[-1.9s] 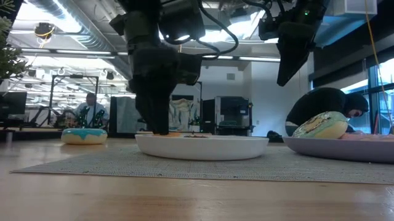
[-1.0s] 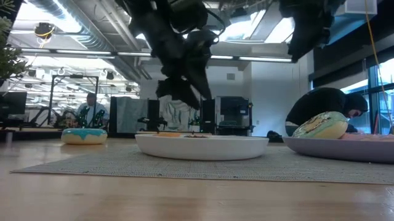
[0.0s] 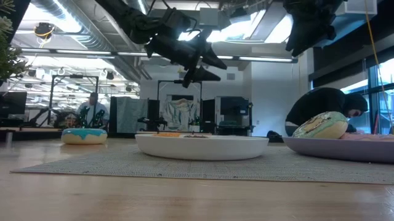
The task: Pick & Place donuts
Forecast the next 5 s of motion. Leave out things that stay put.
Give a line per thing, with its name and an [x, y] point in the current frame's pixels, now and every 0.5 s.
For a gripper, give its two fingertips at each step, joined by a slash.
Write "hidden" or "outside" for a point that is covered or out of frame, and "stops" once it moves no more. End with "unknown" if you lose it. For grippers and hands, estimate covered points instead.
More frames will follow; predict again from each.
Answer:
robot's left gripper: [221, 79]/[226, 69] [220, 79]/[228, 65] [217, 84]/[227, 72] [211, 111]/[223, 105] [217, 120]/[229, 116] [212, 112]/[224, 108] [198, 46]/[207, 36] [176, 22]/[181, 7] [173, 26]/[180, 13] stops
robot's right gripper: [288, 51]/[293, 56] [287, 52]/[293, 56] [287, 52]/[293, 56] [285, 51]/[292, 56] [285, 51]/[292, 56] [279, 61]/[287, 64] [249, 83]/[257, 86] [232, 121]/[240, 124] [227, 130]/[235, 131] [229, 133]/[237, 134] [231, 132]/[238, 133]

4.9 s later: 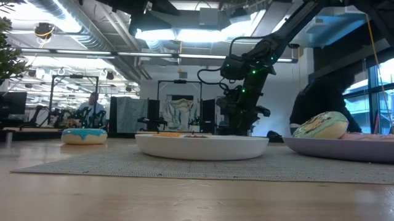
small purple-frosted donut: hidden hidden hidden hidden [233, 114] [232, 115] [231, 132] [233, 137] stops
robot's left gripper: [172, 27]/[179, 15] [172, 27]/[179, 15] [171, 27]/[179, 16] [171, 27]/[179, 16] [170, 28]/[179, 16] [170, 28]/[179, 17] [169, 36]/[177, 25] stops
robot's right gripper: [230, 132]/[238, 133] [231, 140]/[238, 141] [230, 142]/[235, 142] [234, 137]/[234, 137] [230, 114]/[231, 114] [228, 109]/[228, 110] [230, 133]/[231, 134] [233, 140]/[234, 140] [233, 141]/[234, 141] stops

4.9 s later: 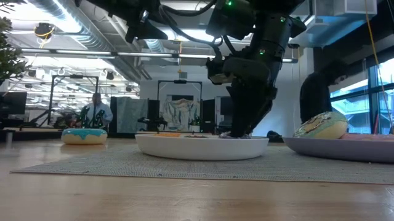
small chocolate-frosted donut: hidden hidden hidden hidden hidden hidden hidden hidden hidden [301, 121] [233, 111]
robot's right gripper: [233, 140]/[237, 141] [233, 137]/[237, 139] [232, 106]/[236, 112] [313, 86]/[305, 95] outside/[385, 93] outside outside outside outside [302, 112]/[298, 113] [213, 110]/[213, 112]

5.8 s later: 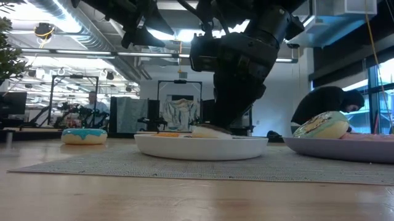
small chocolate-frosted donut: [212, 133] [210, 133] [206, 141] stops
large blue-frosted donut: [84, 136] [84, 136] [84, 136] [84, 136] [84, 136] [84, 136] [84, 136] [84, 136] [84, 136] [87, 136] [97, 129]
robot's left gripper: [165, 46]/[173, 35] [165, 46]/[173, 35] [165, 46]/[173, 35] [165, 46]/[173, 35] [164, 47]/[173, 35] [164, 51]/[171, 37] [126, 84]/[139, 77] [84, 108]/[101, 109] [71, 126]/[87, 131] [71, 133]/[87, 139] [81, 135]/[89, 138]
robot's right gripper: [209, 137]/[209, 138] [207, 136]/[207, 137] [208, 136]/[210, 140] [204, 106]/[205, 110] [244, 57]/[244, 64] [255, 54]/[257, 62] [246, 57]/[250, 65] stops

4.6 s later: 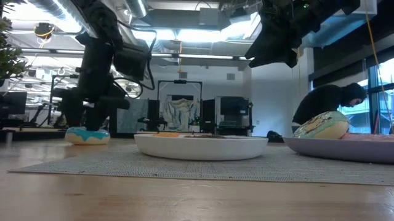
large blue-frosted donut: [87, 136] [99, 127] [151, 97] [198, 33] [211, 9] [211, 7] [209, 5] [206, 4] [204, 4] stops
robot's left gripper: [74, 134]/[90, 139] [83, 135]/[89, 137] [138, 107]/[142, 106] [198, 38]/[201, 34] [203, 20]/[206, 14] [205, 17]/[208, 11] [202, 14]/[205, 8] stops
robot's right gripper: [245, 58]/[249, 65] [245, 58]/[249, 65] [241, 53]/[245, 61] [236, 19]/[241, 25] [221, 0]/[227, 6] [218, 1]/[223, 8] outside/[222, 2] [209, 3]/[215, 9] outside/[210, 3] [205, 4]/[209, 6] [207, 5]/[207, 5]

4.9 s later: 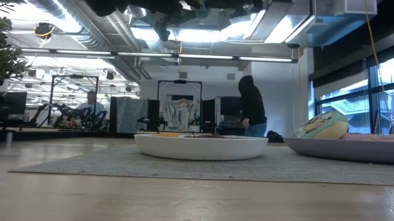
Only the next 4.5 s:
large blue-frosted donut: [202, 4] [201, 3] [201, 3] [201, 3] [206, 1] hidden hidden hidden hidden [383, 65]
robot's left gripper: [201, 13]/[204, 8] [203, 12]/[206, 5] [202, 14]/[208, 3] [203, 11]/outside [198, 16]/[206, 0] [196, 22]/[204, 7] [193, 31]/[201, 17] [195, 33]/[202, 18] [199, 29]/[205, 12] [199, 30]/[205, 12]
robot's right gripper: [207, 5]/[207, 5] [207, 4]/[207, 4] [207, 4]/[207, 5] [211, 7]/[211, 7] outside outside outside outside outside outside

